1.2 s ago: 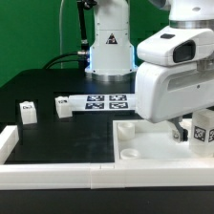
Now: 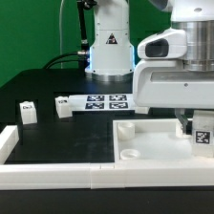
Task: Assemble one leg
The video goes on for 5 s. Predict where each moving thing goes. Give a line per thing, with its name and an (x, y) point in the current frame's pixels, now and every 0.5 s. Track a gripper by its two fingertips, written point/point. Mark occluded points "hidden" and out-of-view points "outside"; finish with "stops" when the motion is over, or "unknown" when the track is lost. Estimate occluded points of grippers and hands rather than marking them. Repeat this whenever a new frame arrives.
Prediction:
white table leg with tags: (204, 134) (203, 134) (202, 135) (202, 135) (202, 135) (200, 135) (199, 134) (201, 135) stops
gripper: (193, 134)/(212, 135) (193, 132)/(210, 137) (189, 130)/outside (182, 133)/outside (181, 139)/outside (192, 137)/(210, 134) (190, 137)/(209, 135) (193, 134)/(211, 138) (188, 133)/outside (183, 135)/outside (186, 139)/outside

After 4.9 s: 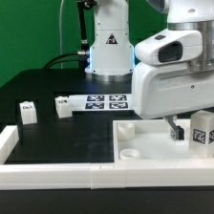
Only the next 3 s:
white table leg with tags: (203, 135) (202, 135) (200, 134) (198, 134) (196, 133) stops
white square tabletop: (165, 143) (165, 143) (163, 142) (161, 141) stops
gripper: (184, 139)/outside (190, 139)/(212, 130) (195, 137)/(210, 132) (193, 134)/(212, 134) (186, 132)/(205, 137) (178, 129)/(206, 139) (174, 128)/(210, 141)

